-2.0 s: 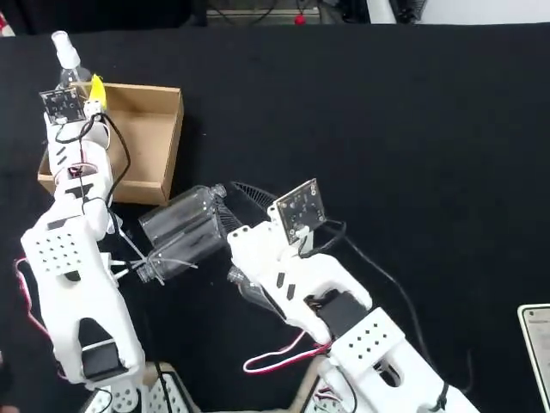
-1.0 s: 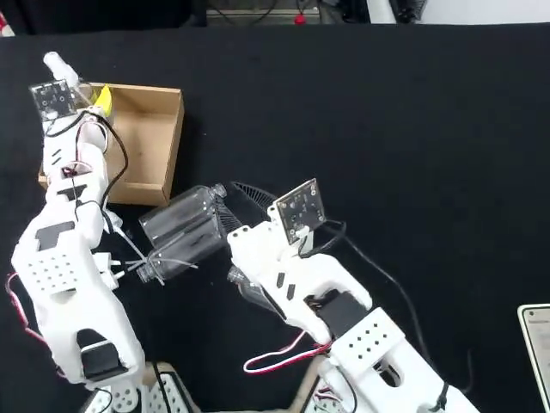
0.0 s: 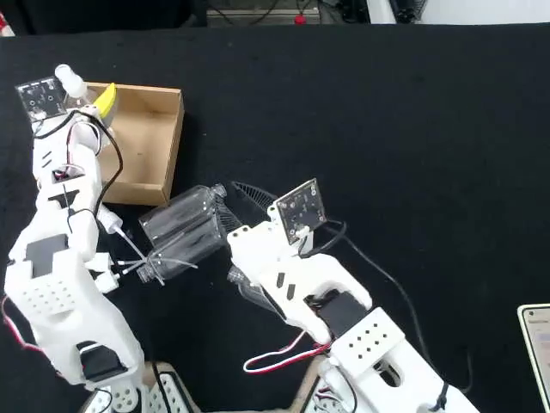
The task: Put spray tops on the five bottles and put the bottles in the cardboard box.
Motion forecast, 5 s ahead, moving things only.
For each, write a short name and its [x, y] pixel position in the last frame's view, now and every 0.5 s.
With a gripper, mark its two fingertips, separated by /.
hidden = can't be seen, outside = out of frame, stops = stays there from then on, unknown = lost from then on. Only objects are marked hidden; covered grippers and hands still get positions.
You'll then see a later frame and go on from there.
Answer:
clear bottle with white spray top: [86, 106] [86, 106] [86, 106] [86, 106] [86, 106] [85, 104] [84, 98] [82, 90] [79, 88] stops
left gripper: [67, 90]/[114, 83] [56, 112]/[101, 104] [57, 149]/[99, 144] [79, 152]/[118, 148] [86, 147]/[122, 143] [83, 144]/[118, 139] [80, 138]/[114, 132] [78, 131]/[111, 124] [71, 130]/[105, 124] [70, 127]/[103, 121] [76, 121]/[108, 116]

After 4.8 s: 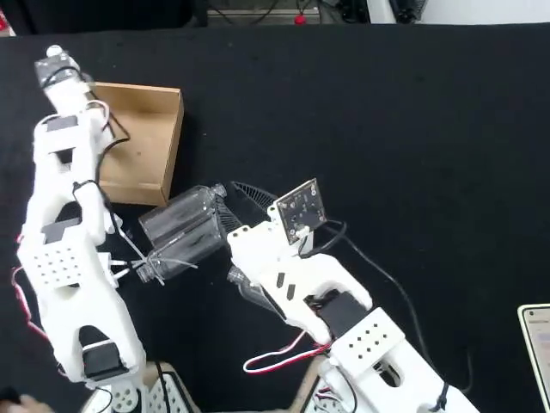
left gripper: [74, 120]/[106, 115] [79, 121]/[112, 116] [85, 122]/[117, 117] [72, 119]/[106, 113] [37, 130]/[67, 123] [4, 151]/[31, 145] [15, 154]/[46, 149] [18, 158]/[50, 153] [10, 165]/[43, 159] [19, 183]/[52, 173] [34, 226]/[65, 218]
right gripper: [214, 194]/[232, 182] [214, 194]/[232, 182] [214, 194]/[232, 182] [214, 194]/[232, 182] [214, 194]/[232, 182] [214, 194]/[232, 182] [214, 194]/[232, 182] [214, 194]/[232, 182] [214, 194]/[232, 182] [214, 194]/[232, 182] [194, 225]/[211, 210]

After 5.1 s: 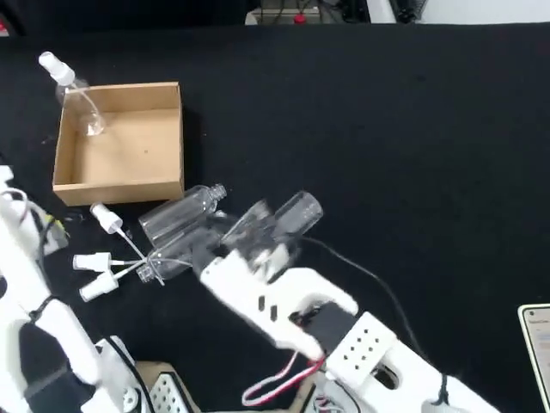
clear plastic bottle: [185, 249] [185, 249] [185, 249] hidden hidden hidden hidden [195, 281] [197, 283] [198, 285] [200, 287]
left gripper: [37, 236]/[67, 229] [37, 236]/[66, 230] [36, 237]/[66, 230] [34, 240]/[63, 233] [32, 243]/[60, 238] [30, 245]/[58, 241] [30, 245]/[58, 241] [41, 248]/[72, 242] [68, 253]/[107, 245] [95, 259]/[142, 248] [121, 269]/[178, 253]
right gripper: [189, 232]/[206, 217] [190, 249]/[199, 226] [191, 265]/[192, 235] [193, 272]/[190, 240] [196, 273]/[193, 240] [195, 265]/[201, 237] [191, 265]/[211, 245] [204, 278]/[224, 260] [237, 259]/[256, 245] [271, 240]/[288, 229] [290, 228]/[308, 219]

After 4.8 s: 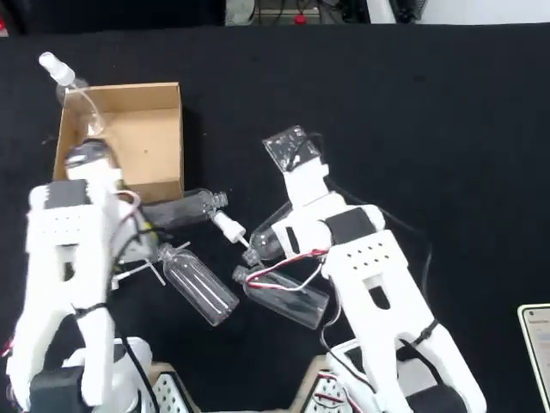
clear plastic bottle: [199, 286] [201, 289] [203, 292] [195, 298] [187, 305] [178, 298] [172, 291] [166, 289] [165, 289] [163, 292] [148, 279]
left gripper: [112, 262]/[163, 250] [134, 279]/[199, 256] [156, 296]/[235, 262] [153, 298]/[215, 269] [150, 300]/[195, 277] [157, 277]/[201, 265] [155, 270]/[206, 275] [152, 268]/[200, 274] [151, 268]/[196, 274] [150, 270]/[195, 276] [133, 256]/[178, 258]
right gripper: [290, 228]/[308, 219] [290, 228]/[308, 219] [290, 228]/[308, 219] [290, 228]/[308, 219] [290, 228]/[308, 219] [290, 228]/[308, 219] [290, 228]/[308, 219] [290, 228]/[308, 219] [290, 228]/[308, 219] [290, 228]/[308, 219] [273, 234]/[291, 223]

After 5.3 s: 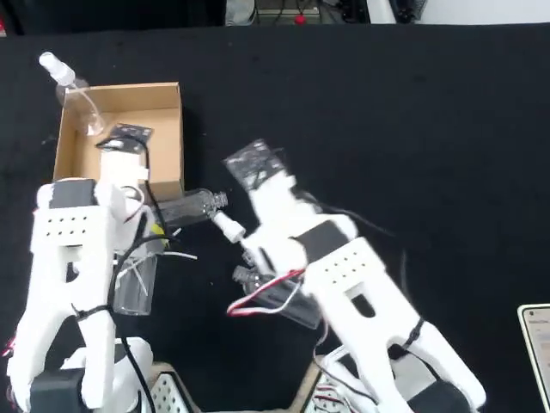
clear plastic bottle: [137, 268] [134, 262] [135, 267] [135, 269] [136, 256] [194, 248] [230, 225] [266, 203] [279, 216] [287, 225] [287, 225]
white spray top with tube: [239, 237] hidden hidden hidden [256, 143] [357, 122] [373, 115] [388, 108] [371, 133] [360, 148] [365, 145]
left gripper: [120, 245]/[167, 244] [115, 241]/[160, 242] [116, 244]/[161, 245] [116, 247]/[161, 248] [117, 232]/[162, 234] [187, 217]/[230, 230] [218, 198]/[262, 219] [250, 179]/[294, 209] [268, 195]/[307, 228] [278, 204]/[315, 239] [278, 204]/[315, 239]
right gripper: [260, 238]/[278, 226] [222, 239]/[247, 219] [227, 240]/[242, 226] [229, 220]/[244, 208] [243, 144]/[265, 133] [341, 116]/[376, 113] [360, 104]/[393, 107] [378, 92]/[410, 102] [361, 119]/[393, 127] [351, 135]/[383, 142] [358, 132]/[390, 139]

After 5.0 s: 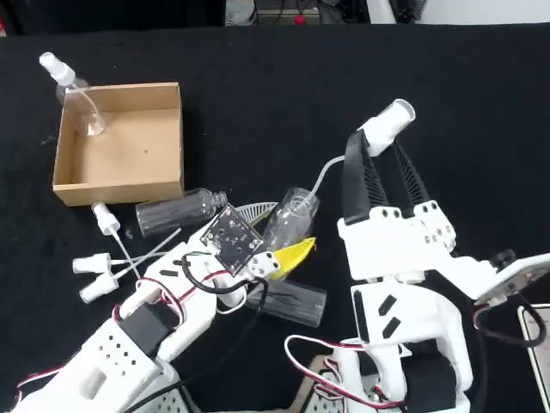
clear plastic bottle: [287, 225] [287, 225] [287, 225] [287, 226] [287, 225] [287, 225] [287, 225] [286, 228] [231, 189] [163, 140] [135, 89]
white spray top with tube: [365, 145] [370, 144] [355, 146] [332, 168] [309, 189] [301, 197] [301, 197] [299, 202] [236, 166] [158, 119] [125, 65]
left gripper: [278, 204]/[315, 239] [278, 204]/[315, 239] [278, 204]/[315, 239] [280, 205]/[316, 240] [279, 204]/[316, 240] [278, 204]/[315, 239] [278, 204]/[315, 239] [280, 207]/[316, 242] [218, 173]/[262, 196] [141, 130]/[194, 137] [111, 79]/[165, 81]
right gripper: [358, 132]/[390, 139] [362, 129]/[394, 138] [343, 132]/[376, 139] [322, 157]/[352, 158] [306, 181]/[340, 170] [321, 174]/[343, 168] [314, 141]/[325, 138] [293, 163]/[303, 160] [293, 175]/[303, 171] [299, 180]/[309, 177] [289, 190]/[298, 186]

